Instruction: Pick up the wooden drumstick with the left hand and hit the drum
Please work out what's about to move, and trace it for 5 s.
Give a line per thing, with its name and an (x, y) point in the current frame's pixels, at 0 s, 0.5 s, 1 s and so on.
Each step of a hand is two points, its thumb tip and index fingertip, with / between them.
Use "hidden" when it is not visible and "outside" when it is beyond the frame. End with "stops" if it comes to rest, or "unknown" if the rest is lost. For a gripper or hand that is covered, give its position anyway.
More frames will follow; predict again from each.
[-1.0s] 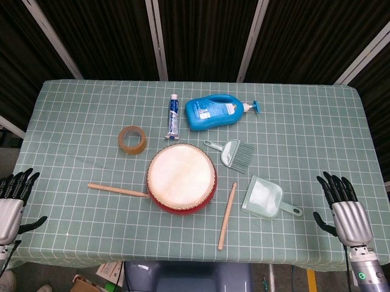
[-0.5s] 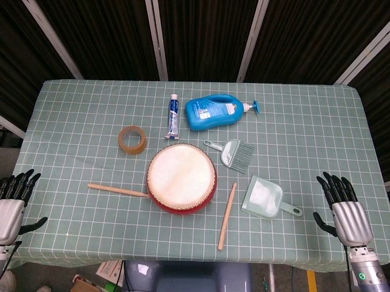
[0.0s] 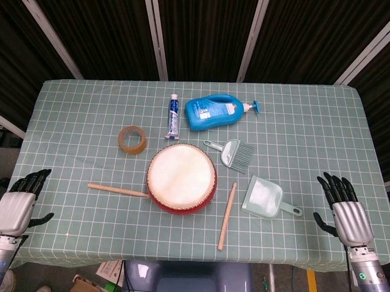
wooden drumstick: (119, 190) (119, 190) (119, 190) (119, 190) (119, 190) (119, 190) (119, 191) (112, 188) (104, 177) (124, 161) (148, 153)
left robot hand: (53, 214)/(51, 170) (78, 193)/(79, 182) (95, 190)/(96, 183) (105, 190)/(106, 182) (108, 190)/(109, 182) (109, 190)/(110, 183) (109, 191)/(109, 185) (100, 188)/(101, 181) (91, 177)/(92, 171) (110, 161)/(111, 154) (134, 152)/(135, 145)

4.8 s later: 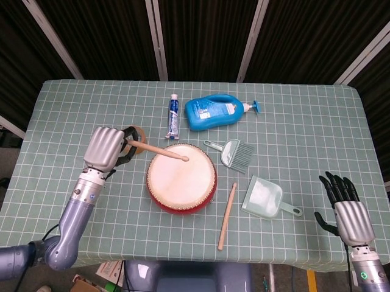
wooden drumstick: (149, 148) (148, 160) (148, 163) (162, 146) (153, 155) (139, 162) (101, 179) (101, 190) (105, 198) (109, 199) (109, 199)
left robot hand: (134, 147)/(135, 140) (134, 159)/(135, 153) (134, 162)/(135, 156) (147, 143)/(148, 136) (139, 153)/(140, 146) (129, 162)/(130, 156) (93, 180)/(94, 174) (94, 191)/(96, 185) (93, 199)/(96, 186) (85, 201)/(88, 170) (79, 203)/(77, 161)

